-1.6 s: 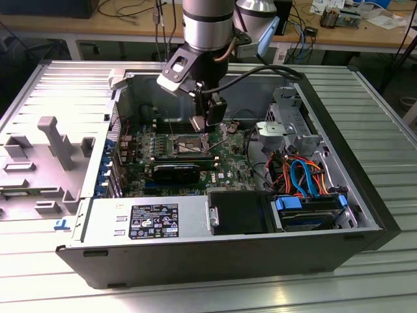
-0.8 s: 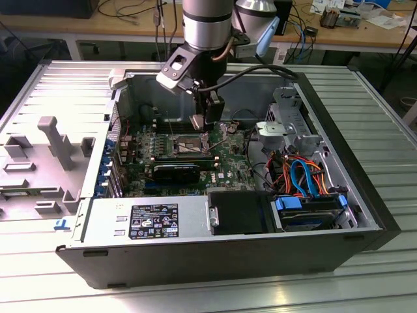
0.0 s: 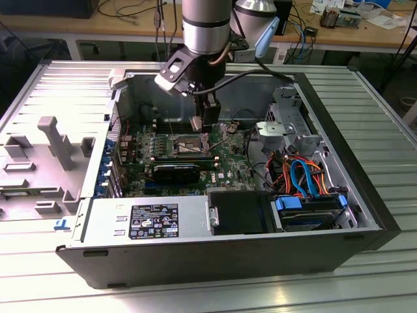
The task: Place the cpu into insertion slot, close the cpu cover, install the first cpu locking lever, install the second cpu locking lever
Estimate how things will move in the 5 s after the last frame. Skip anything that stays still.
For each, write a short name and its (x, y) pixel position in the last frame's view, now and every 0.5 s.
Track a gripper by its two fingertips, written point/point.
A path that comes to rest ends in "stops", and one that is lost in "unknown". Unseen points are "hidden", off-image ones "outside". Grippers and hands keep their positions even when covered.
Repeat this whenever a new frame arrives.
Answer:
silver square CPU: (201, 123) (201, 125) (200, 126) (200, 127) (199, 128) (199, 129) (198, 130) (195, 129) (193, 130) (191, 132) (190, 135)
gripper: (206, 131)/(201, 118) (204, 133)/(201, 120) (204, 134)/(201, 121) (203, 136)/(200, 122) (203, 137)/(200, 123) (202, 137)/(199, 124) (201, 138)/(199, 125) (198, 138)/(196, 125) (195, 139)/(193, 126) (193, 141)/(191, 127) (192, 143)/(190, 130)

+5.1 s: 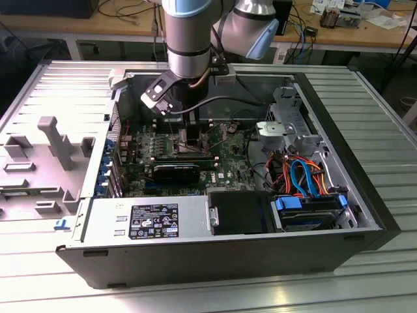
gripper: (192, 144)/(190, 130) (191, 148)/(190, 135) (191, 150)/(189, 137) stops

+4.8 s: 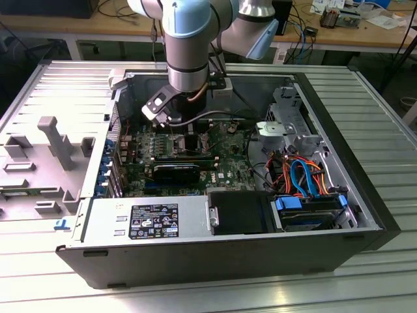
gripper: (191, 153)/(189, 138) (191, 152)/(189, 137) (191, 152)/(190, 137) (192, 150)/(191, 135) (192, 149)/(191, 134) (192, 147)/(191, 134) (192, 143)/(191, 137) (191, 139)/(191, 139) (191, 136)/(191, 136) (192, 133)/(192, 133) (192, 130)/(192, 130)

